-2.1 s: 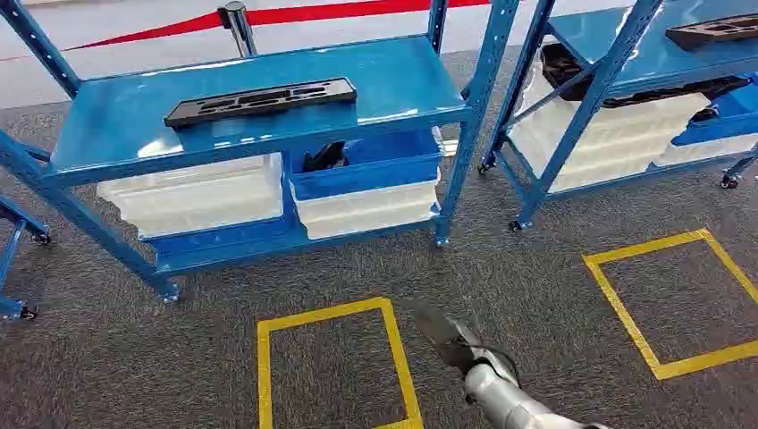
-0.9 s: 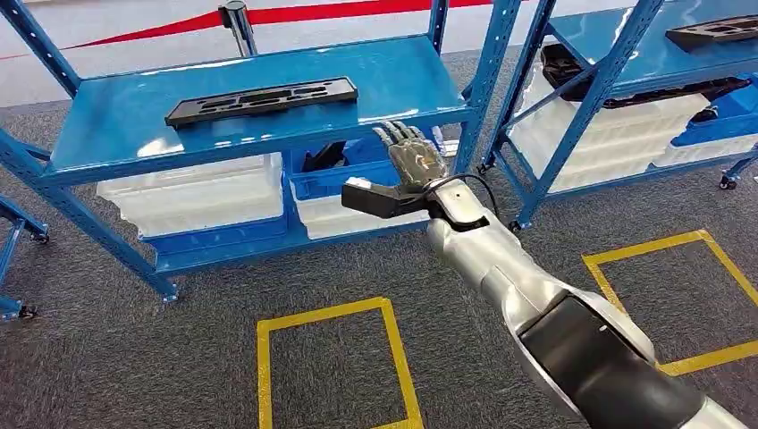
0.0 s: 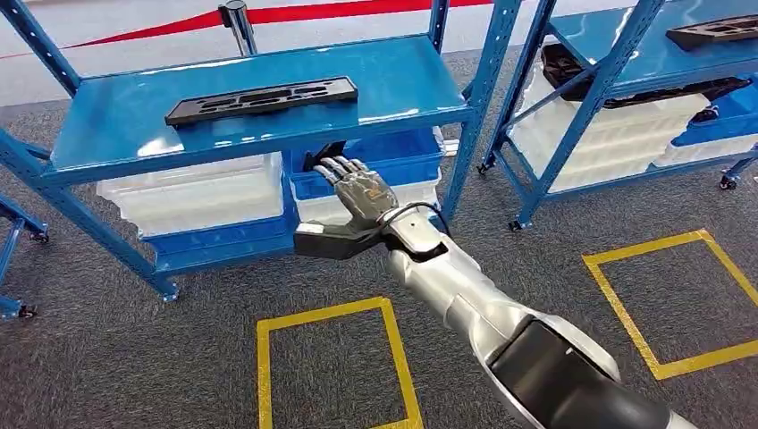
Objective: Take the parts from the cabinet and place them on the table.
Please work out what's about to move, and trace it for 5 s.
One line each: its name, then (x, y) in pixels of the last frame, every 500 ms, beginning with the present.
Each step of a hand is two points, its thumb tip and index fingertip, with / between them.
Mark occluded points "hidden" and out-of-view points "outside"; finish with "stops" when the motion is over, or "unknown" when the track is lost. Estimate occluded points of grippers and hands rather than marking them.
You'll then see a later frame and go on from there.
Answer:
black plastic license plate holder: (262, 101) (262, 101) (262, 101) (259, 104) (266, 109) (307, 108) (321, 120) (347, 125) (338, 127) (339, 129) (326, 135)
right robot hand: (333, 204)/(315, 167) (299, 220)/(279, 183) (291, 223)/(268, 186) (290, 225)/(266, 187) (291, 225)/(267, 188) (300, 219)/(277, 181) (312, 212)/(292, 174) (356, 190)/(344, 153) (365, 185)/(354, 150) stops

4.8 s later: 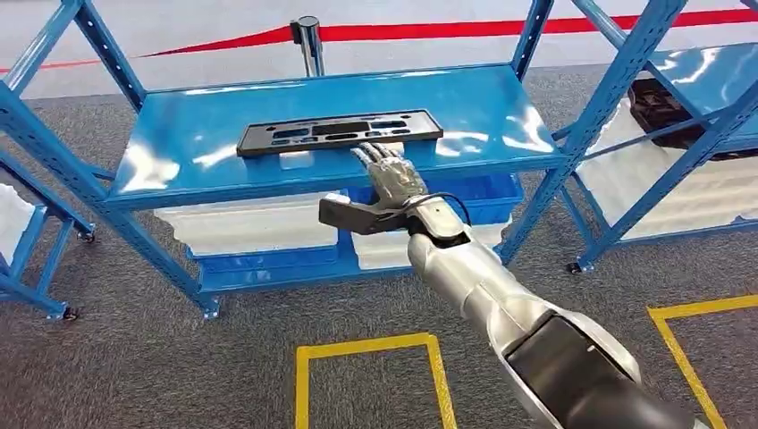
black plastic license plate holder: (340, 132) (306, 140) (317, 143) (318, 147) (333, 150) (351, 154) (355, 160) (348, 167) (349, 178) (348, 193) (360, 204)
right robot hand: (364, 186)/(352, 149) (359, 191)/(348, 156) (359, 195)/(347, 160) (350, 197)/(336, 161) (351, 198)/(336, 162) (354, 198)/(339, 163) (352, 199)/(336, 163) (359, 199)/(347, 164) (347, 201)/(332, 167) (364, 203)/(352, 167) (361, 211)/(349, 176)

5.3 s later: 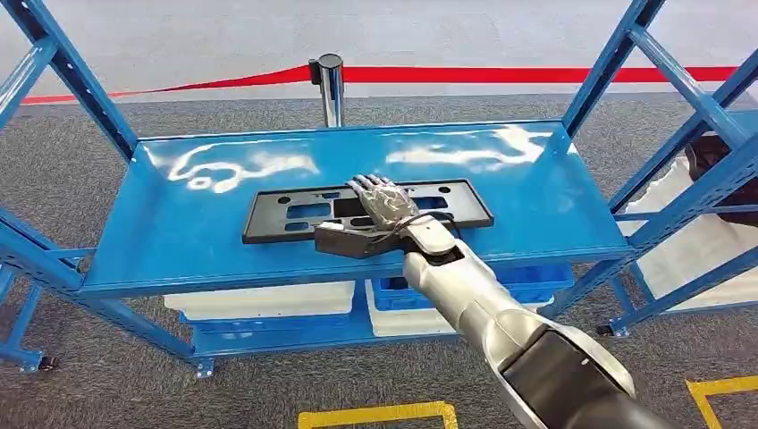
black plastic license plate holder: (367, 210) (362, 210) (358, 211) (358, 205) (341, 140) (481, 87) (584, 80) (590, 84) (592, 87) stops
right robot hand: (359, 216)/(347, 181) (359, 219)/(347, 187) (360, 222)/(347, 193) (367, 217)/(358, 193) (370, 181)/(376, 155) (443, 144)/(474, 121) (494, 141)/(537, 121) (499, 154)/(544, 133) (501, 161)/(547, 139) stops

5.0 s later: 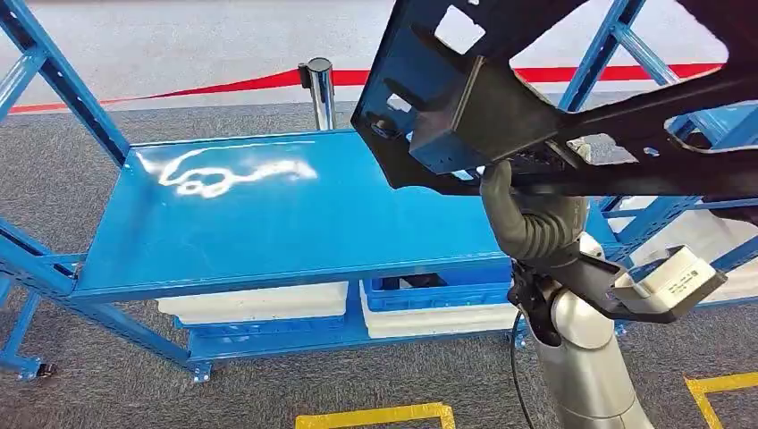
black plastic license plate holder: (593, 90) (589, 88) (585, 85) (589, 88) (592, 90) (605, 95) (613, 98) (606, 96) (618, 100) (626, 103) (640, 103)
right robot hand: (500, 162)/(547, 142) (497, 160)/(544, 140) (494, 158)/(541, 137) (496, 159)/(544, 139) (498, 160)/(546, 140) (510, 163)/(557, 144) (517, 164)/(563, 146) (510, 164)/(557, 146) (522, 168)/(567, 151) (529, 169)/(575, 153) (545, 169)/(590, 155)

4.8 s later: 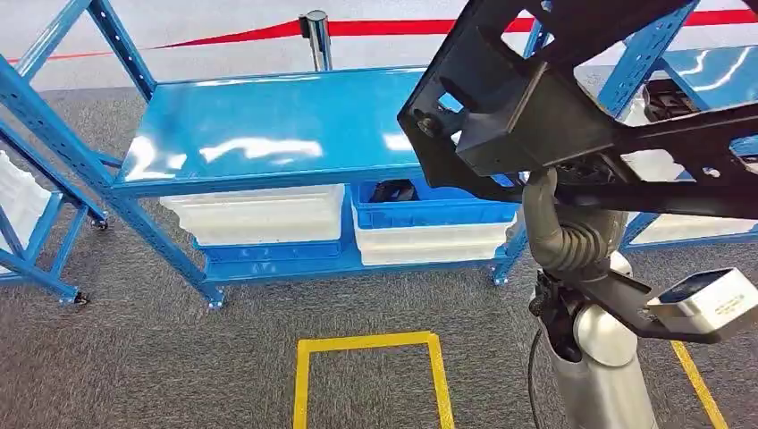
black plastic license plate holder: (642, 104) (638, 101) (649, 102) (651, 102) (651, 102) (645, 104) (655, 112) (663, 122) (685, 132) (680, 117) (702, 136)
right robot hand: (547, 169)/(592, 155) (541, 168)/(587, 154) (553, 168)/(600, 156) (556, 168)/(603, 156) (556, 167)/(603, 156) (551, 171)/(597, 159) (560, 178)/(606, 169) (568, 188)/(614, 179) (591, 198)/(637, 192) (584, 188)/(630, 181) (612, 206)/(659, 200)

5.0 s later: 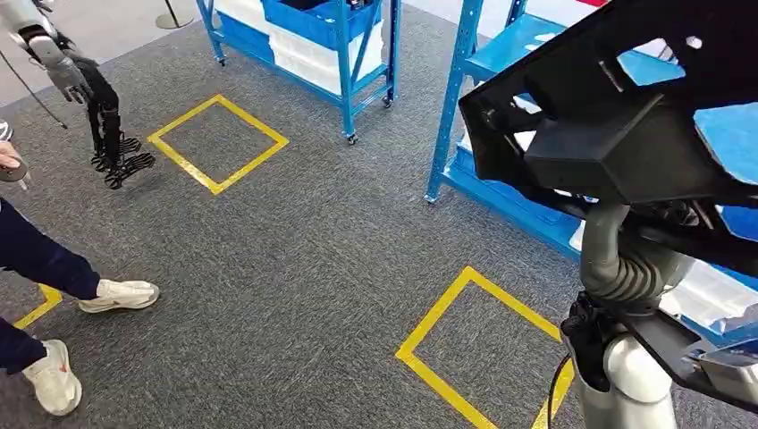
black plastic license plate holder: (702, 136) (687, 118) (708, 137) (687, 121) (697, 120) (696, 121) (709, 129) (703, 125) (710, 130) (703, 124) (709, 134)
right robot hand: (612, 206)/(659, 200) (596, 186)/(642, 181) (624, 206)/(670, 203) (599, 190)/(646, 185) (608, 188)/(654, 186) (606, 189)/(653, 188) (621, 197)/(667, 195) (616, 192)/(662, 191) (623, 199)/(669, 197) (616, 193)/(663, 192) (623, 204)/(669, 201)
human hand: (18, 165)/(21, 158) (86, 128)/(91, 122) (197, 95)/(201, 88) (242, 81)/(246, 75) (316, 73)/(321, 67) (388, 69)/(394, 62) (471, 80)/(479, 75) outside outside outside outside

